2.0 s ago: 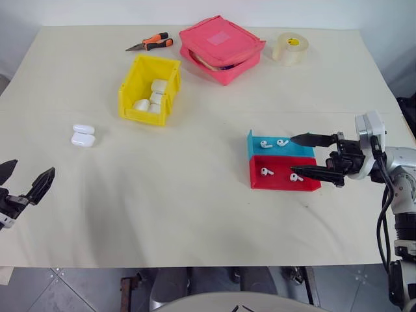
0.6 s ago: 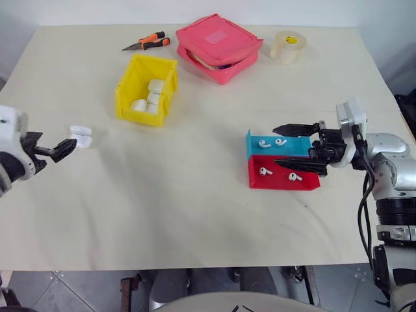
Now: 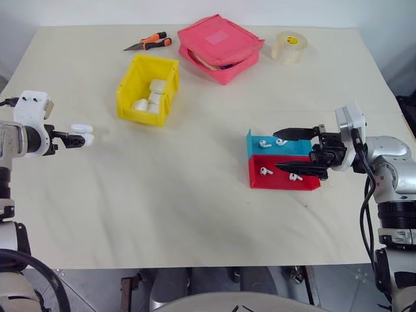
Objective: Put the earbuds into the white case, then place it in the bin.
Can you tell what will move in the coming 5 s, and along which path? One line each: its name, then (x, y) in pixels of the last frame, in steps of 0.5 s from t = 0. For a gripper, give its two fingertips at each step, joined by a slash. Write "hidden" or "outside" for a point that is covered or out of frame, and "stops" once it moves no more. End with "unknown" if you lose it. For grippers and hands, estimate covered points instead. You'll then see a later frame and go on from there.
white earbud case: (83, 136) (80, 137) (81, 137) (83, 138) (84, 136) (75, 131) (75, 131) (75, 131) (75, 131) (88, 128) (149, 113)
left gripper: (85, 141)/(58, 147) (98, 142)/(72, 146) (105, 151)/(79, 158) (112, 160)/(85, 170) (120, 155)/(95, 166) (100, 146)/(77, 157) (93, 150)/(69, 158) (95, 136)/(72, 143) (89, 133)/(68, 139) (107, 131)/(85, 135) (165, 121)/(147, 113)
right gripper: (275, 165)/(273, 134) (274, 169)/(272, 138) (272, 169)/(270, 138) (270, 168)/(268, 137) (268, 168)/(266, 137) (267, 169)/(266, 139) (266, 169)/(266, 139) (266, 168)/(266, 138) (266, 169)/(266, 139) (268, 171)/(269, 140) (276, 174)/(280, 144)

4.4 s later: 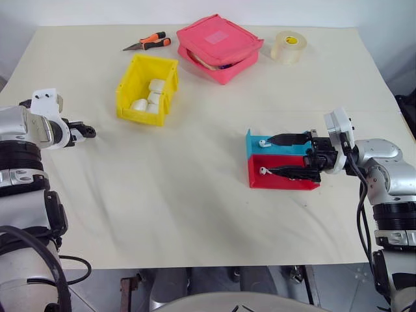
white earbud case: (75, 131) (137, 116) (198, 100) (260, 96) (256, 132) (251, 169) (247, 191) stops
left gripper: (96, 133)/(73, 140) (154, 123)/(135, 118) (212, 112)/(196, 96) (272, 113)/(259, 86) (265, 149)/(256, 120) (259, 186)/(253, 155) (253, 209)/(249, 176) stops
right gripper: (266, 170)/(266, 140) (274, 173)/(277, 143) (282, 176)/(288, 147) (291, 182)/(301, 152) (297, 194)/(307, 169) (304, 206)/(313, 187) (306, 206)/(316, 190) (302, 195)/(311, 179) (297, 187)/(304, 171) (296, 186)/(300, 170) (294, 180)/(299, 171)

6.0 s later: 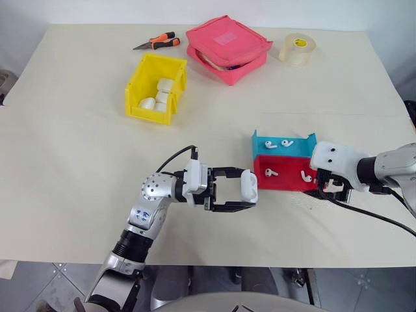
white earbud: (306, 177) (305, 178) (302, 181) (297, 186) (296, 183) (297, 180) (296, 176) hidden (298, 175) (297, 174) (295, 170)
red and blue tray: (288, 163) (288, 164) (289, 164) (289, 163) (289, 160) (289, 159) (287, 158) stops
right gripper: (303, 192)/(311, 168) (302, 202)/(307, 172) (299, 207)/(303, 176) (295, 211)/(298, 181) (293, 196)/(298, 173) (294, 184)/(298, 166) (291, 181)/(294, 164) (288, 172)/(296, 155) (284, 189)/(299, 169) (283, 198)/(302, 177) (274, 194)/(292, 174)

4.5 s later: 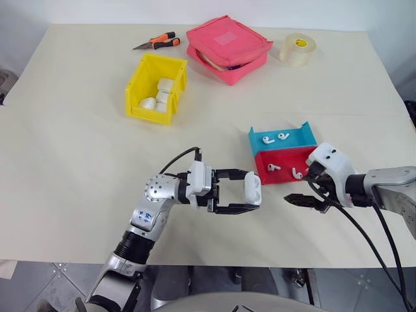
white earbud: (297, 174) (295, 170) stops
right gripper: (283, 198)/(302, 177) (274, 194)/(292, 174) (275, 188)/(293, 168) (276, 190)/(296, 170) (278, 188)/(297, 167) (292, 189)/(299, 159) (300, 179)/(293, 148) (305, 179)/(289, 150) (303, 173)/(290, 142) (301, 175)/(293, 155) (298, 176)/(288, 160)

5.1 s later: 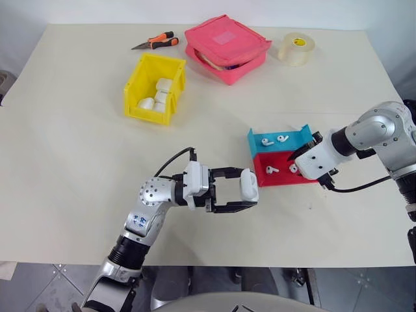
white earbud case: (249, 185) (248, 187) (248, 186) (247, 185) (243, 182) (248, 175) (249, 171) (248, 172) (248, 178) (244, 175) (243, 175)
white earbud: (294, 168) (294, 168) (293, 167) (285, 172) (280, 150) (262, 164) (255, 167) (254, 169) (254, 154) (249, 162) (247, 161)
left gripper: (257, 203)/(250, 170) (256, 204)/(249, 172) (255, 203)/(248, 171) (255, 202)/(248, 170) (250, 200)/(246, 169) (254, 193)/(249, 161) (256, 190)/(250, 156) (255, 192)/(248, 158) (254, 198)/(248, 163) (252, 196)/(246, 161) (251, 196)/(244, 161)
right gripper: (298, 175)/(287, 161) (296, 176)/(285, 162) (294, 171)/(288, 164) (281, 175)/(278, 168) (274, 153)/(280, 145) (256, 168)/(261, 158) (248, 170)/(254, 160) (247, 172)/(252, 162) (247, 157)/(254, 146) (242, 165)/(248, 155) (240, 163)/(248, 154)

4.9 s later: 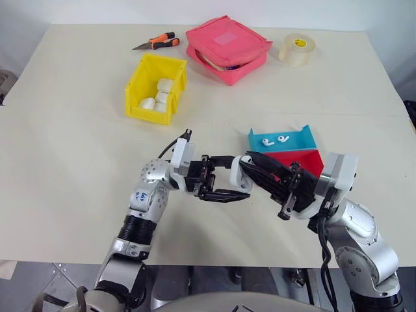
white earbud case: (242, 174) (247, 180) (249, 176) (241, 162) (232, 147) (224, 139) (215, 138) (211, 138) (217, 148) (217, 153) (213, 150)
white earbud: (246, 160) (251, 167) (254, 168) (245, 154) (236, 140) (227, 133) (217, 131) (212, 132) (219, 141) (219, 146) (214, 143)
left gripper: (250, 195)/(242, 160) (255, 200)/(248, 166) (257, 196)/(250, 162) (250, 180)/(240, 149) (243, 164)/(231, 136) (235, 155)/(221, 130) (227, 152)/(212, 129) (223, 152)/(207, 129) (228, 163)/(213, 138) (229, 168)/(214, 143) (225, 165)/(209, 140)
right gripper: (239, 162)/(246, 152) (246, 170)/(252, 159) (250, 172)/(255, 161) (271, 168)/(280, 158) (293, 165)/(304, 154) (326, 170)/(338, 160) (348, 187)/(366, 168) (322, 161)/(337, 140) (283, 141)/(288, 126) (265, 145)/(268, 132) (261, 144)/(264, 134)

